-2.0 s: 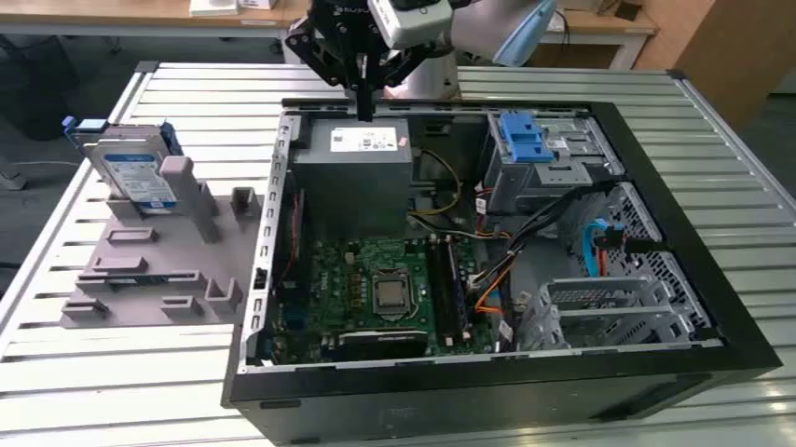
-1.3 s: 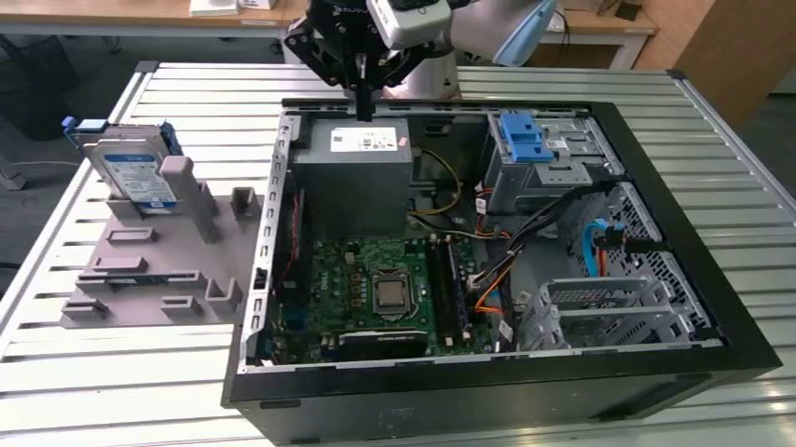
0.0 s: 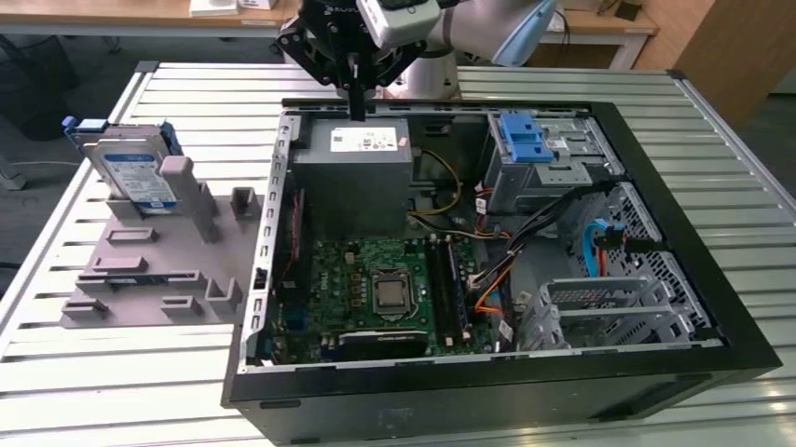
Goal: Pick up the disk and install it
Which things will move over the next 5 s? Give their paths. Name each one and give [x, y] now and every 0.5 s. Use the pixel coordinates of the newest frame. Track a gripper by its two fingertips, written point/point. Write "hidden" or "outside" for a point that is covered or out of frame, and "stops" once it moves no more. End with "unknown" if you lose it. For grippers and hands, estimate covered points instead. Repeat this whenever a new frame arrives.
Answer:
black robot gripper: [353, 119]/[362, 119] [352, 119]/[361, 119] [352, 119]/[360, 119] [351, 119]/[359, 119] [350, 120]/[358, 120] [349, 120]/[357, 120] [348, 120]/[356, 120] [345, 121]/[353, 121] [339, 122]/[347, 122] [333, 123]/[342, 123] [327, 125]/[336, 125]

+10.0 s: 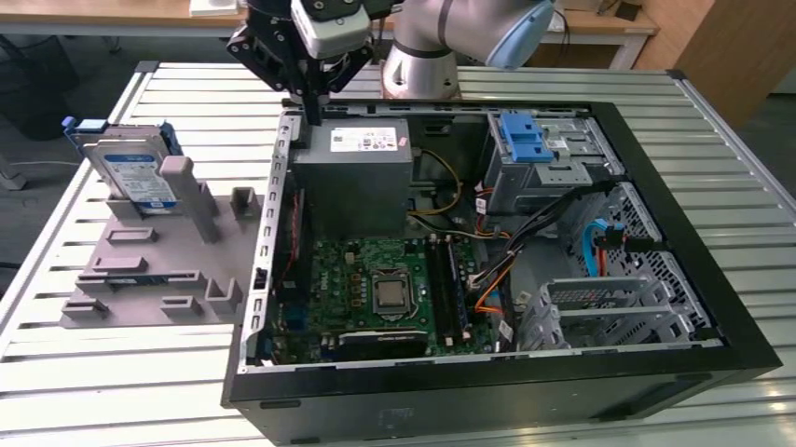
black robot gripper: [310, 124]/[318, 124] [309, 124]/[318, 124] [308, 124]/[317, 124] [307, 124]/[315, 124] [305, 124]/[314, 124] [304, 124]/[313, 124] [303, 124]/[312, 124] [302, 123]/[311, 123] [301, 123]/[310, 123] [297, 121]/[306, 121] [293, 119]/[302, 119]

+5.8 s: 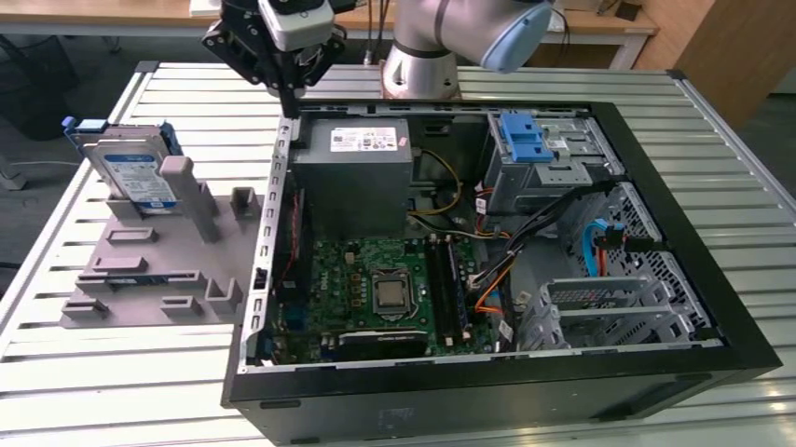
black robot gripper: [287, 117]/[296, 117] [280, 116]/[288, 116] [273, 115]/[282, 115] [268, 115]/[277, 115] [264, 115]/[272, 115] [259, 116]/[268, 116] [254, 116]/[263, 116] [250, 116]/[258, 116] [245, 116]/[254, 116] [240, 117]/[249, 117] [232, 116]/[241, 116]

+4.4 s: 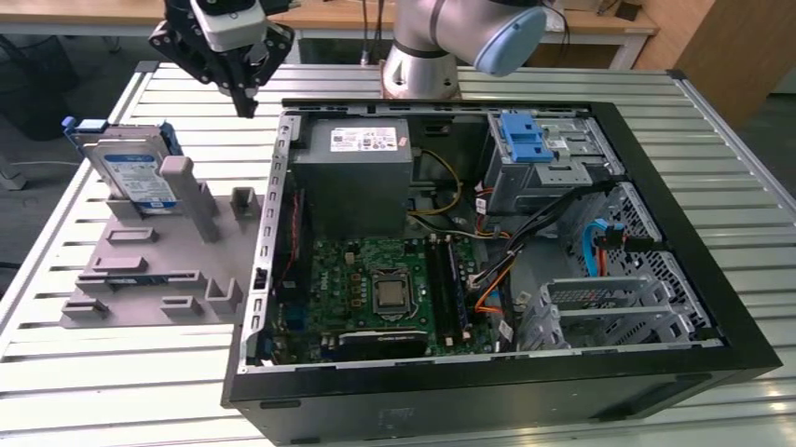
black robot gripper: [241, 117]/[250, 117] [234, 117]/[243, 117] [224, 116]/[232, 116] [215, 115]/[224, 115] [207, 115]/[215, 115] [195, 114]/[204, 114] [188, 113]/[196, 113] [183, 113]/[192, 113] [179, 113]/[188, 113] [173, 113]/[182, 113] [165, 112]/[174, 112]

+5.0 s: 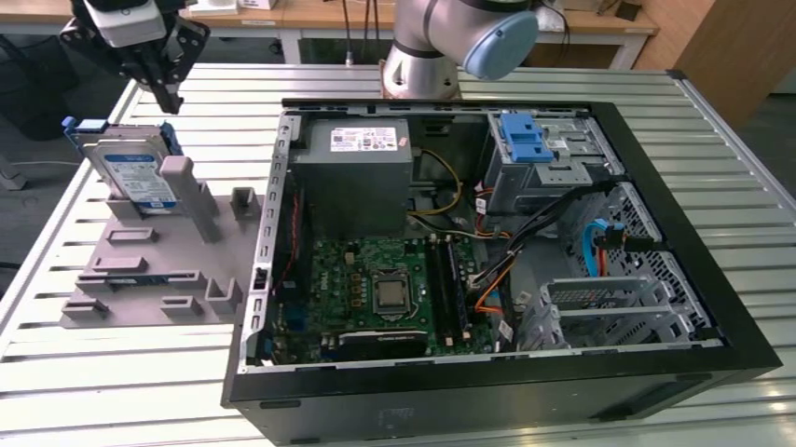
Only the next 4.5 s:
black robot gripper: [165, 112]/[174, 112] [158, 113]/[167, 113] [150, 114]/[159, 114] [143, 115]/[151, 115] [136, 115]/[144, 115] [133, 116]/[142, 116] [129, 117]/[137, 117] [121, 118]/[130, 118] [112, 119]/[121, 119] [105, 120]/[113, 120]

